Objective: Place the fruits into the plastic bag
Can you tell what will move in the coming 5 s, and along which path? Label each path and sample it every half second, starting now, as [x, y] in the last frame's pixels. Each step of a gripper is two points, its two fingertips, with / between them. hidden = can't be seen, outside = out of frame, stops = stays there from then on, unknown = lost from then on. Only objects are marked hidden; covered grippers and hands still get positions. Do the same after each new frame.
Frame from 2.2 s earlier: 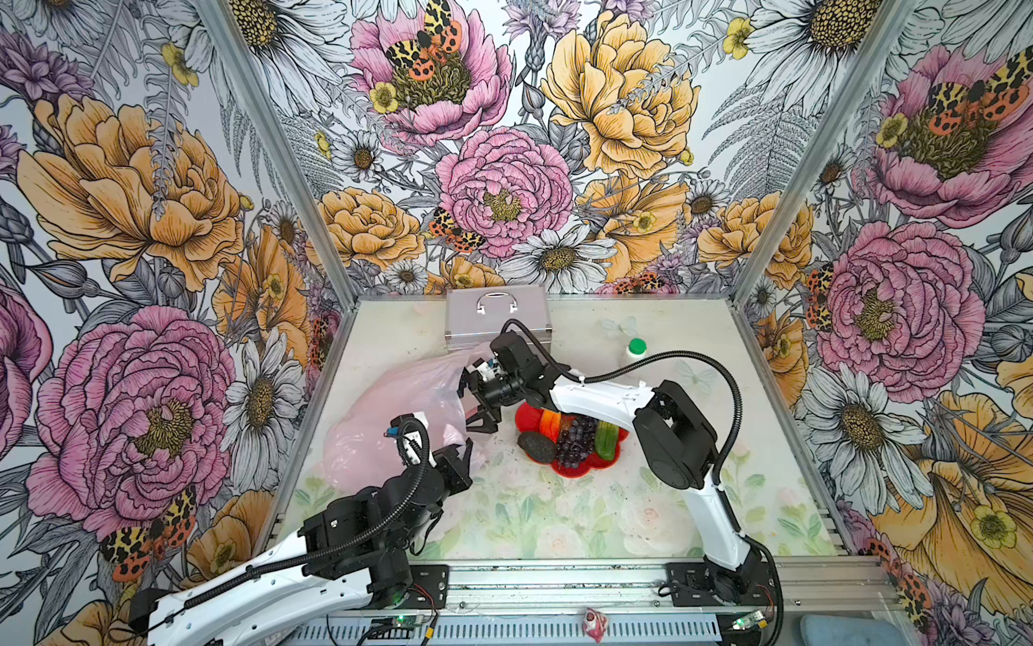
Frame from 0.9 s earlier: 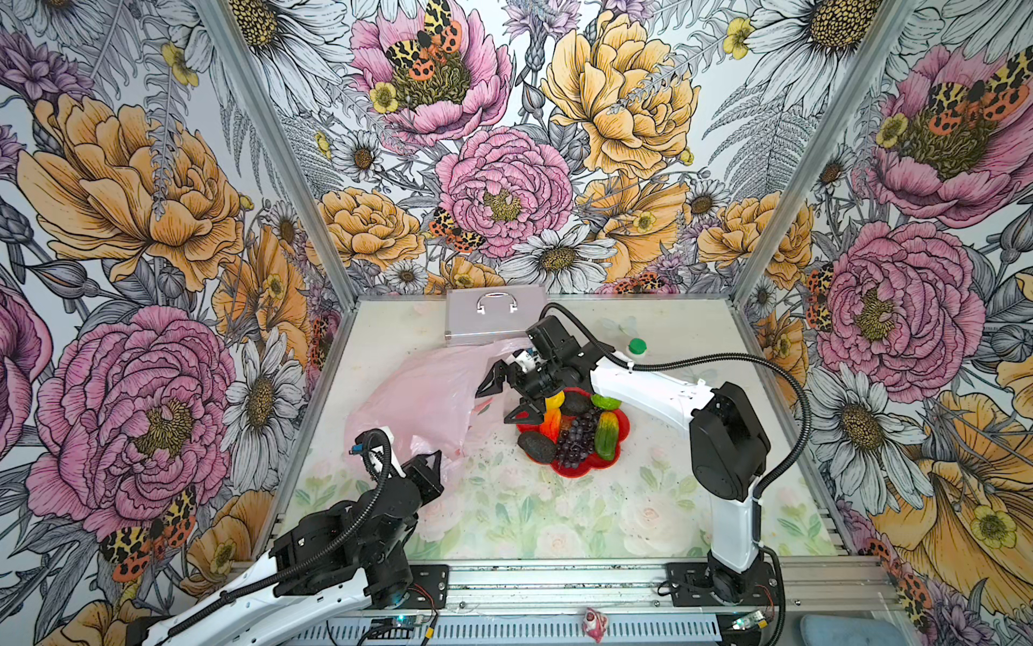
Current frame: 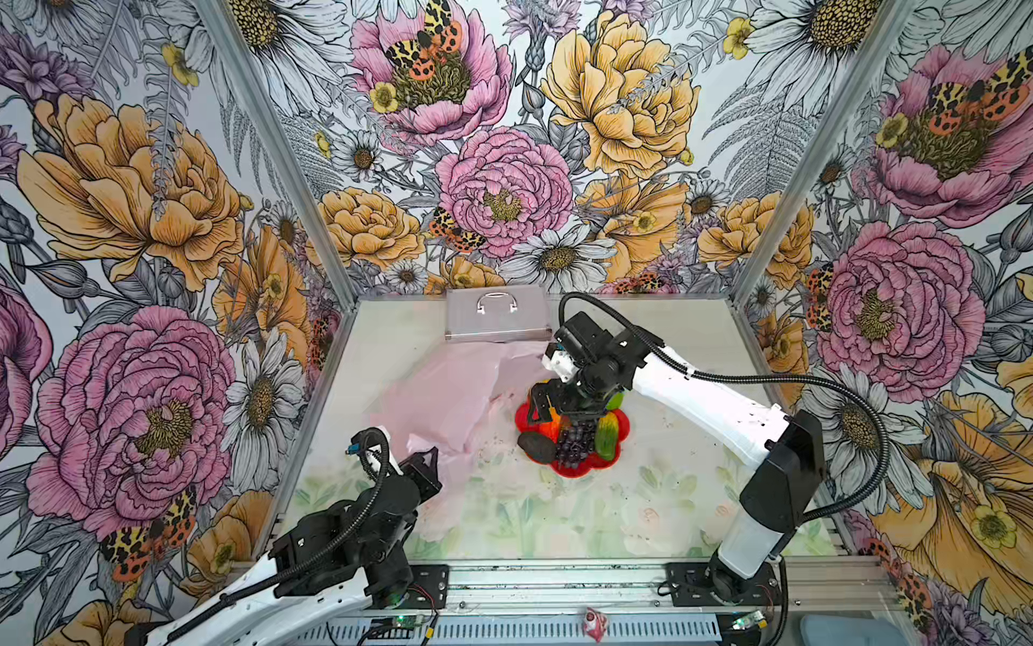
pink plastic bag: [447, 407] [442, 406] [439, 405] [439, 405] [439, 405] [440, 405] [441, 405] [439, 405] [435, 405] [427, 405] [422, 406]
dark avocado: [536, 446] [536, 446] [536, 446] [536, 446] [537, 445] [553, 441] [560, 433] [530, 418] [494, 412] [476, 411] hidden
robot's right gripper: [530, 420]/[569, 418] [533, 435]/[564, 421] [526, 455]/[550, 436] [527, 454]/[549, 436] [529, 454]/[547, 440] [536, 449]/[552, 437] [563, 435]/[580, 428] [520, 414]/[537, 419] [480, 407]/[498, 414] [466, 409]/[483, 416] [449, 393]/[471, 405]

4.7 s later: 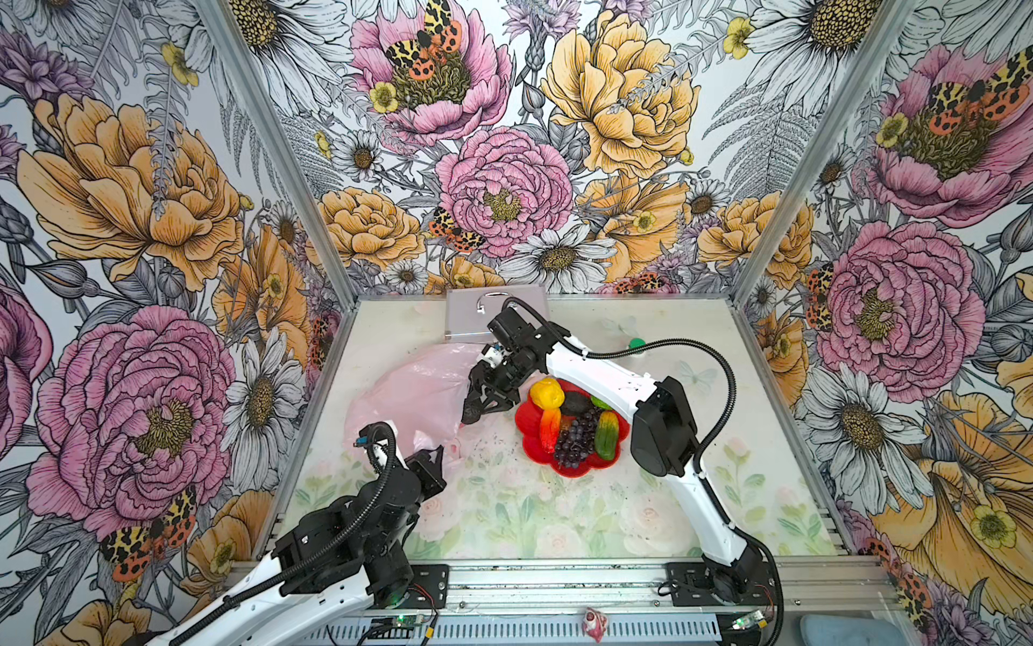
robot's right gripper: [459, 404]/[477, 413] [446, 389]/[468, 402] [450, 394]/[472, 406] [481, 391]/[503, 402] [552, 380]/[589, 390] [597, 385]/[637, 389] [593, 386]/[631, 390] [592, 389]/[623, 393] [594, 396]/[619, 399] stops

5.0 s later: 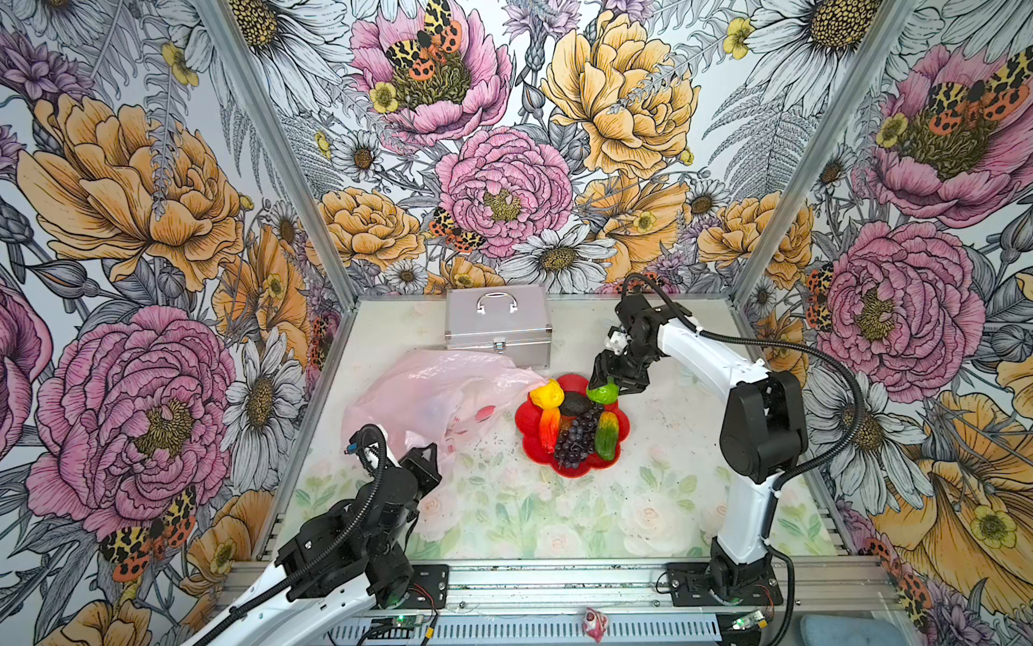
pink plastic bag: [429, 407] [429, 407] [429, 409] [426, 412] [421, 413] [418, 415] [410, 418] [411, 417] [418, 415] stops
green lime: [604, 391] [602, 383] [576, 394] [518, 407] [486, 412] [467, 409] hidden hidden hidden hidden hidden
robot's left gripper: [434, 445]/[434, 445] [437, 442]/[438, 442] [449, 442]/[449, 441] [460, 445]/[461, 445] [467, 445]/[467, 444] [464, 448]/[465, 448] [460, 446]/[460, 446] stops
robot's right gripper: [591, 388]/[614, 394] [590, 380]/[612, 388] [564, 389]/[586, 399] [508, 402]/[530, 409] [475, 408]/[497, 415] [450, 404]/[474, 413] [426, 408]/[458, 419] [446, 404]/[478, 415] [482, 380]/[515, 387] [544, 355]/[584, 344] [557, 405]/[593, 397]

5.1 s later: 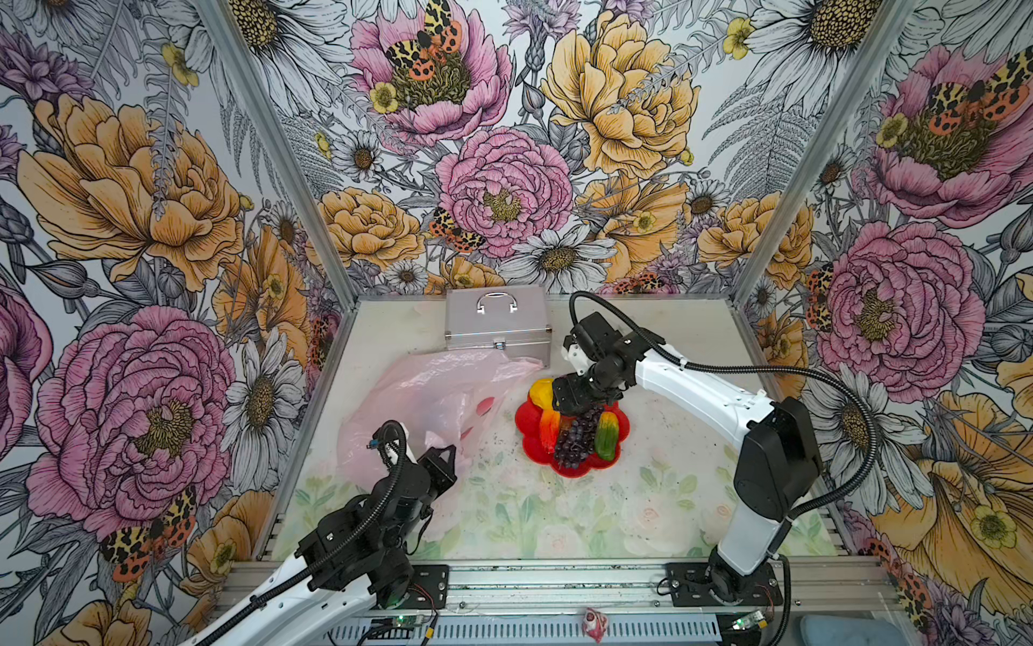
yellow lemon: [547, 394] [547, 394] [546, 394] [544, 396] [521, 394] [498, 393] [480, 409] [462, 416] [458, 423] stops
robot's right gripper: [555, 406]/[591, 398] [539, 400]/[571, 393] [532, 397]/[559, 392] [537, 397]/[556, 394] [546, 389]/[563, 391] [499, 385]/[515, 389] [475, 409]/[491, 412] [437, 403]/[464, 408] [463, 404]/[489, 409] [580, 402]/[613, 408] [597, 440]/[628, 441]

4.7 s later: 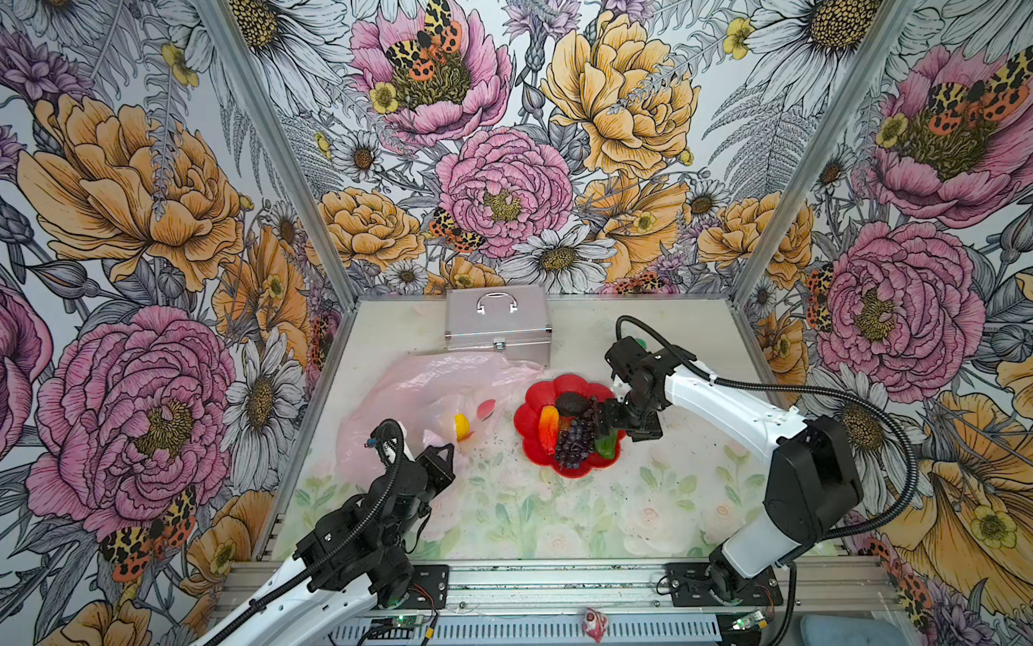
green and orange papaya: [607, 434] [606, 432] [604, 428] [566, 421] [513, 416] [482, 411] [465, 399] hidden hidden hidden hidden
robot's right gripper: [597, 437]/[632, 439] [595, 437]/[621, 438] [597, 433]/[610, 433] [572, 419]/[584, 421] [504, 426]/[515, 428] [478, 410]/[489, 413] [439, 400]/[456, 407] [440, 415]/[465, 422] [493, 403]/[517, 409] [558, 416]/[586, 418] [544, 414]/[569, 414]

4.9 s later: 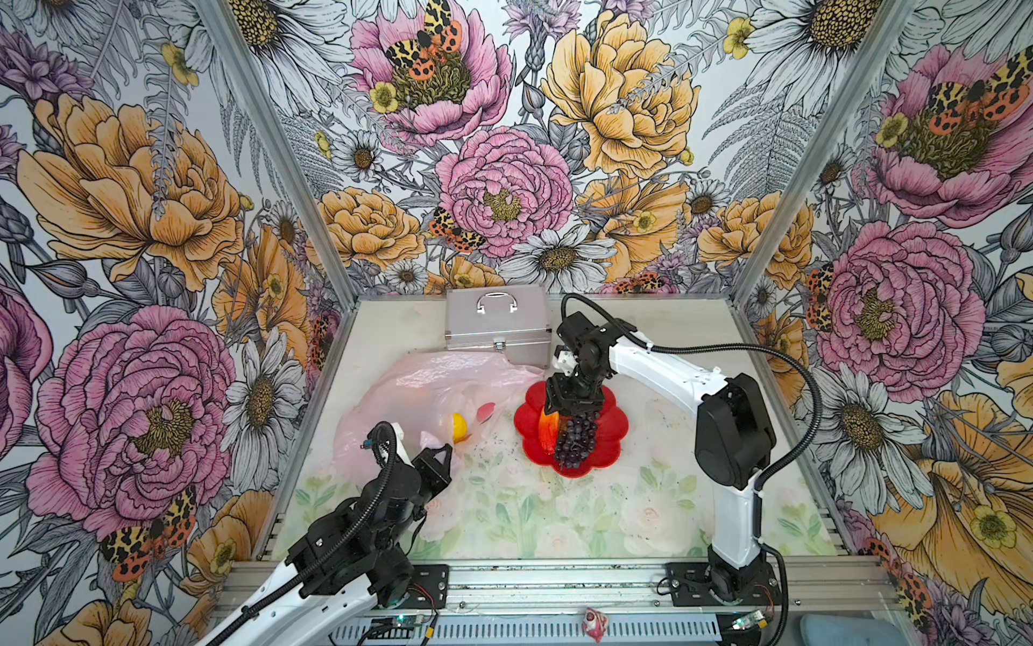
red-orange mango: [549, 428] [549, 428] [549, 427] [550, 422] [538, 418] [504, 414] [477, 414] stops
robot's right gripper: [546, 413]/[572, 413] [539, 419]/[564, 419] [536, 427]/[562, 426] [538, 423]/[555, 423] [536, 410]/[551, 416] [486, 398]/[501, 409] [465, 402]/[483, 416] [452, 399]/[472, 414] [474, 384]/[492, 398] [546, 371]/[568, 377] [572, 402]/[598, 397]

